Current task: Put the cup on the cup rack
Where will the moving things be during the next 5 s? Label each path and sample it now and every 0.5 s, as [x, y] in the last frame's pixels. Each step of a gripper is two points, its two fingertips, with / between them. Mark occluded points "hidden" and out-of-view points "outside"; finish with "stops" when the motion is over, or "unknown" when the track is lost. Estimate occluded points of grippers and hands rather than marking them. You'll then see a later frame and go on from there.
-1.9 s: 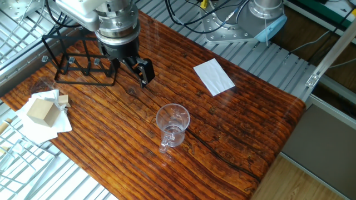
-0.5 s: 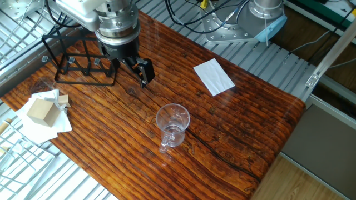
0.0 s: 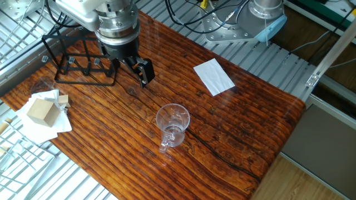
gripper: [142, 82]/[118, 66] [142, 82]/[118, 66] [139, 84]/[139, 84] [152, 95]/[152, 95] [158, 98]/[158, 98] [163, 101]/[163, 101] [159, 98]/[158, 98] [157, 100]/[157, 100] [157, 102]/[157, 102] [162, 101]/[162, 101] [172, 88]/[172, 88]

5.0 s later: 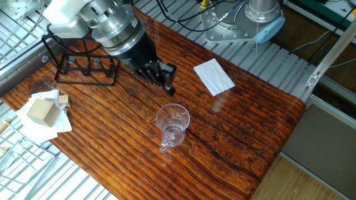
gripper: [172, 90]/[171, 90] [170, 83]/[170, 83] [168, 88]/[168, 88] [167, 99]/[167, 99] [170, 102]/[170, 102] [170, 105]/[170, 105] [169, 108]/[169, 108] [164, 118]/[164, 117] [157, 123]/[156, 123] [153, 128]/[153, 128] [150, 134]/[150, 134]

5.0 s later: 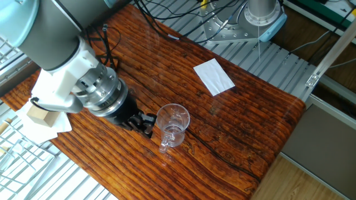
gripper: [150, 134]/[150, 134] [148, 137]/[148, 137] [148, 140]/[148, 140] [149, 142]/[149, 142] [152, 144]/[151, 144] stops

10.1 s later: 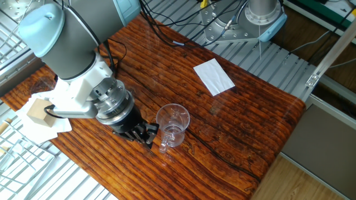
gripper: [151, 145]/[150, 145] [152, 141]/[151, 141] [151, 136]/[151, 136] [152, 135]/[152, 135] [155, 136]/[155, 136] [158, 137]/[158, 137] [157, 144]/[157, 144] [155, 150]/[155, 150] [155, 147]/[155, 147] [137, 131]/[137, 131] [134, 129]/[134, 129]

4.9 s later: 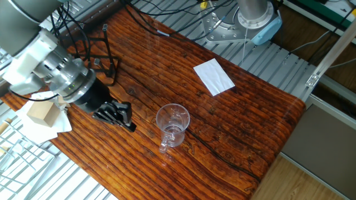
gripper: [133, 128]/[133, 128] [137, 134]/[137, 134] [139, 136]/[138, 136] [140, 132]/[140, 132] [142, 128]/[142, 129] [144, 126]/[144, 126] [143, 125]/[143, 125] [140, 131]/[139, 131] [141, 131]/[141, 131] [139, 125]/[138, 125] [139, 125]/[138, 125]

